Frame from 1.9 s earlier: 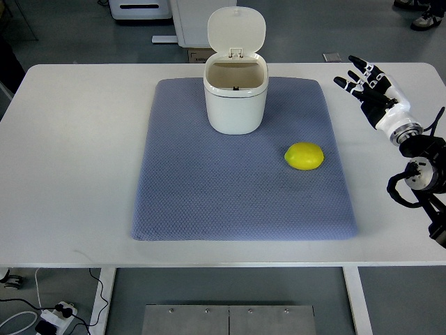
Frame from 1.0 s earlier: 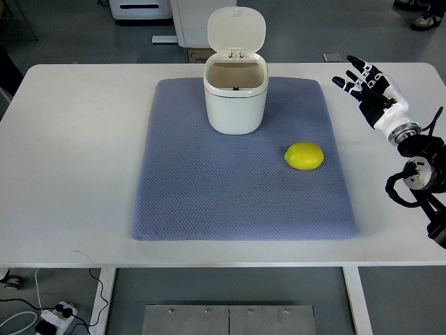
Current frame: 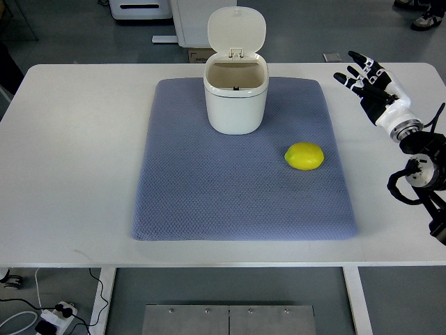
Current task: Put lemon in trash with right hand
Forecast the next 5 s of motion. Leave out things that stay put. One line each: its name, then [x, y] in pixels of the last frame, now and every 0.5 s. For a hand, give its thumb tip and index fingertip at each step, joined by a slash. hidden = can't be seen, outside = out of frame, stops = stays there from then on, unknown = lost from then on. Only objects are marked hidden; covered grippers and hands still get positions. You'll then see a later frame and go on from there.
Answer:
black and white robot hand: [334, 75]/[349, 53] [333, 70]/[347, 47] [328, 70]/[340, 47] [328, 79]/[340, 55] [321, 104]/[330, 78] [316, 128]/[322, 99] [311, 150]/[316, 119] [301, 157]/[306, 126] [298, 163]/[303, 132] [299, 166]/[305, 136] [302, 163]/[308, 136]

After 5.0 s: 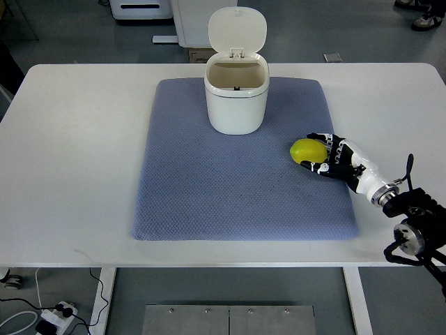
yellow lemon: [309, 152] [309, 151] [309, 142] [332, 104] [332, 61] [306, 36] [279, 34] [254, 47] [249, 53] [244, 57] [239, 59]
black and white robot hand: [302, 163]/[308, 136] [304, 159]/[309, 135] [305, 146]/[309, 127] [327, 108]/[332, 90] [326, 64]/[331, 45] [300, 40]/[304, 19] [272, 37]/[279, 15] [248, 52]/[250, 30] [242, 58]/[245, 36] [237, 62]/[239, 40] [232, 65]/[234, 42]

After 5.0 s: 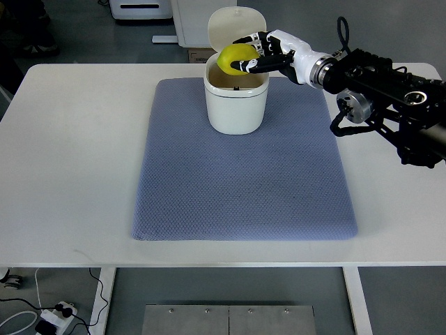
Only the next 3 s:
black and white robot hand: [232, 65]/[233, 43] [235, 70]/[236, 40] [257, 67]/[257, 34] [289, 59]/[292, 29] [317, 62]/[325, 37] [343, 75]/[353, 57] [344, 80]/[356, 64]

